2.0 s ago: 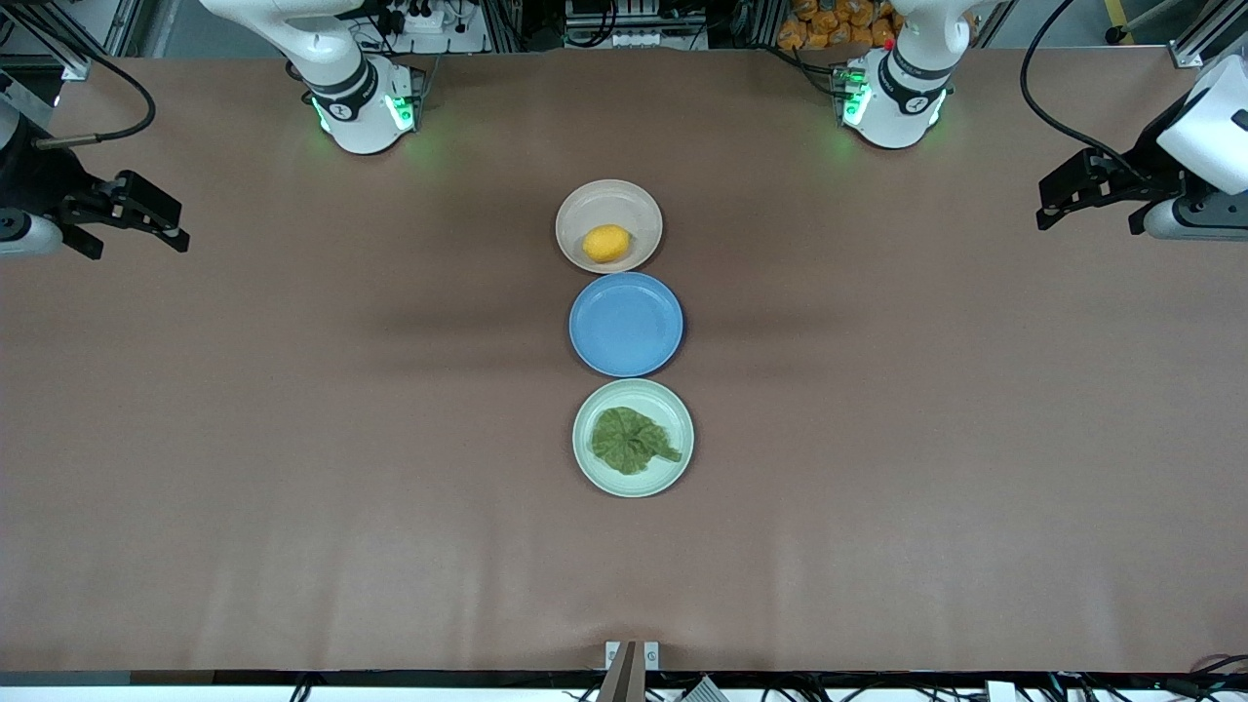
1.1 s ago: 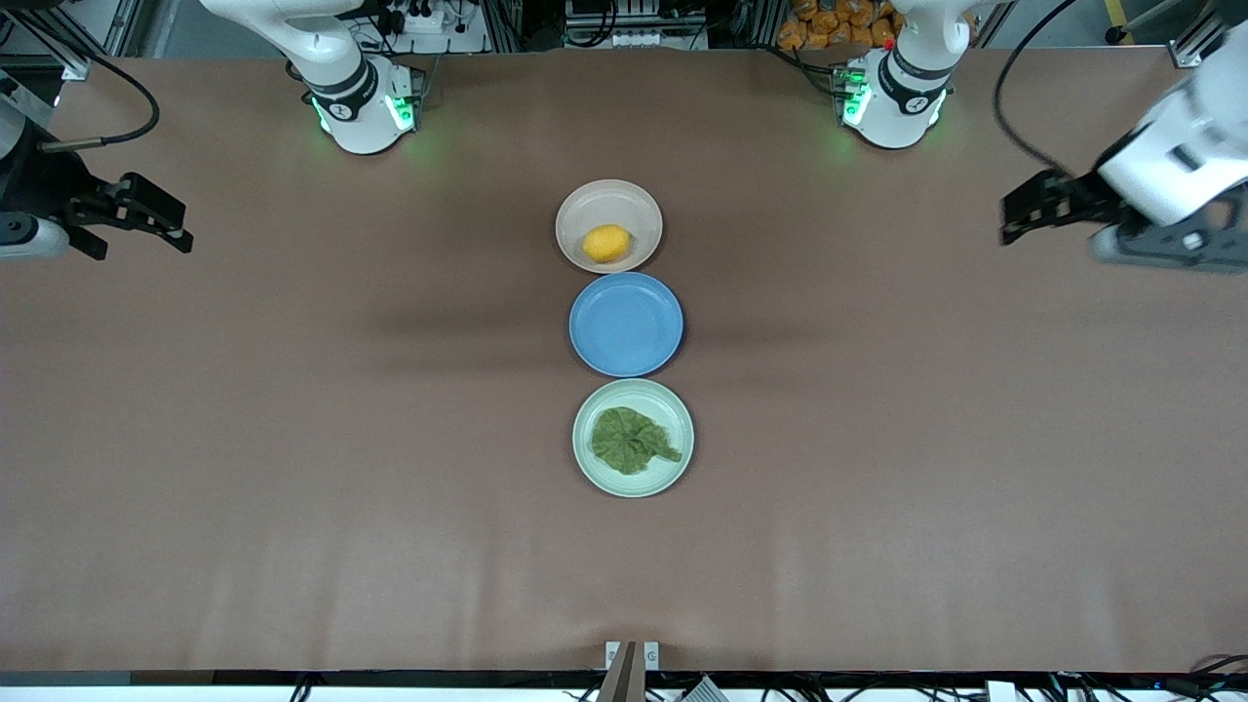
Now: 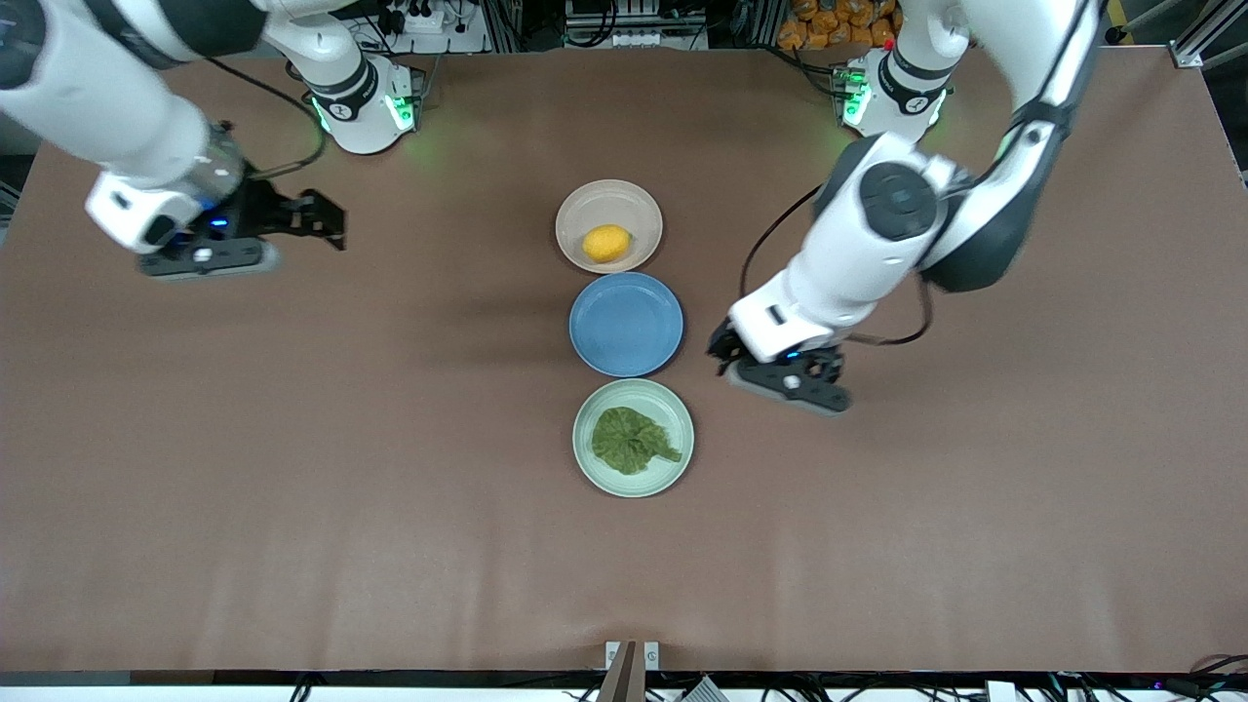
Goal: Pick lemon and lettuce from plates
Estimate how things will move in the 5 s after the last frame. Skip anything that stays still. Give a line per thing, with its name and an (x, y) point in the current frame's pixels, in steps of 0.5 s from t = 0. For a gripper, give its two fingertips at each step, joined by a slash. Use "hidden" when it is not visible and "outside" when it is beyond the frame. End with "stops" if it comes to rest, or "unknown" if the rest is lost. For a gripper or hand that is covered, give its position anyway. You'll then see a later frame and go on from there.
yellow lemon: (606, 244) (606, 244) (606, 244) (606, 244) (606, 244) (606, 244) (606, 244) (606, 244) hidden hidden (505, 303)
green lettuce leaf: (632, 441) (632, 441) (632, 441) (632, 441) (632, 441) (631, 441) (628, 441) (626, 444) (627, 451) (633, 459) (646, 471)
robot's left gripper: (720, 374)/(784, 395) (651, 405)/(706, 431) (639, 410)/(687, 440) (627, 402)/(670, 437) (624, 410)/(664, 448) (623, 421)/(661, 457) (623, 422)/(659, 456) (632, 434)/(653, 454) (642, 448)/(647, 452) (648, 455)/(650, 457) (654, 465)/(656, 467)
robot's right gripper: (274, 251)/(342, 243) (378, 239)/(441, 229) (478, 222)/(536, 220) (539, 227)/(592, 229) (566, 234)/(615, 238) (577, 237)/(625, 240) (584, 239)/(631, 242) (585, 242)/(627, 246) (580, 247)/(621, 252) (545, 247)/(590, 253) (487, 288)/(534, 295)

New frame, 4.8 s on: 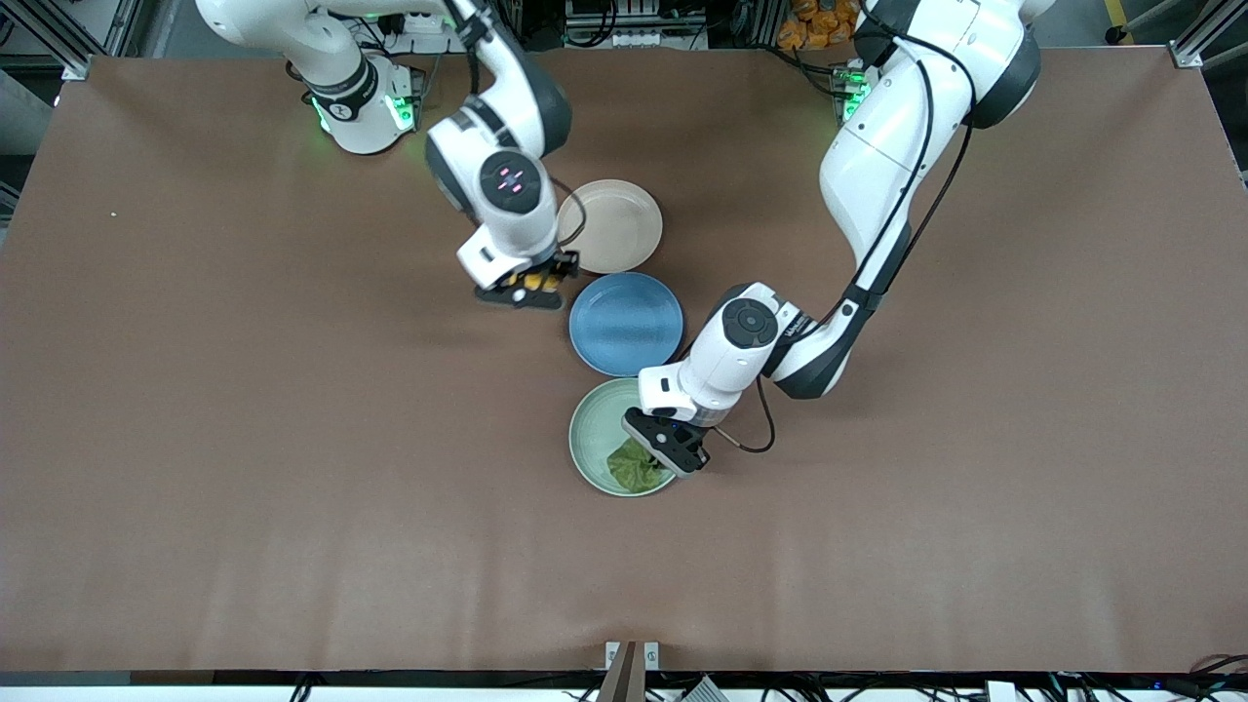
yellow lemon: (538, 283) (458, 329) (397, 359) (336, 388) (325, 391) stops
green lettuce leaf: (638, 464) (664, 478) (769, 459) (875, 439) (896, 429) stops
robot's left gripper: (652, 462)/(654, 464) (670, 465)/(672, 467) (795, 447)/(797, 449) (904, 430)/(907, 431) (906, 417)/(909, 417) (900, 416)/(918, 419) (910, 432)/(961, 440) (957, 423)/(1020, 433) (1015, 384)/(1091, 393) (1054, 341)/(1142, 348) (1072, 329)/(1162, 333)
robot's right gripper: (513, 270)/(559, 275) (440, 315)/(487, 323) (353, 352)/(399, 355) (304, 387)/(349, 388) (256, 399)/(309, 399) (198, 363)/(257, 361) (114, 301)/(186, 296) (79, 286)/(153, 283) (60, 290)/(134, 291) stops

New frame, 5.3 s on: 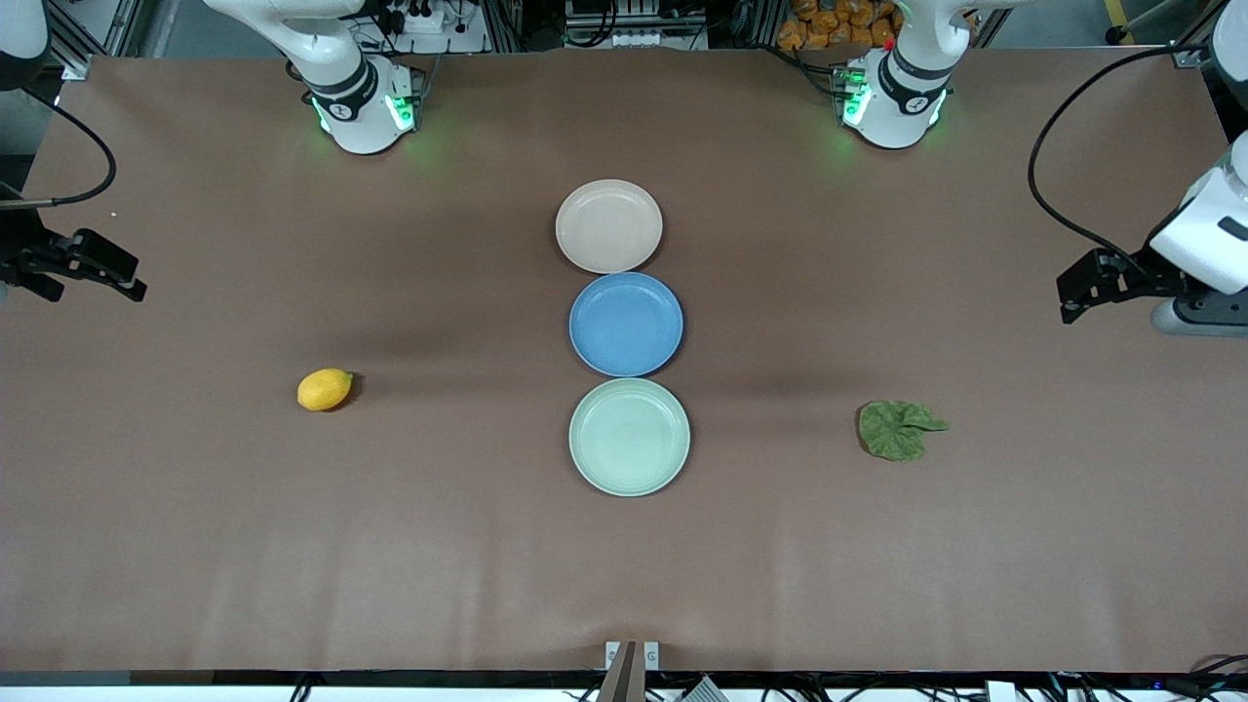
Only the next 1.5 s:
robot's left gripper: (1068, 320)/(1157, 323) (1055, 292)/(1141, 298) (1060, 290)/(1146, 295) (1062, 285)/(1149, 290)

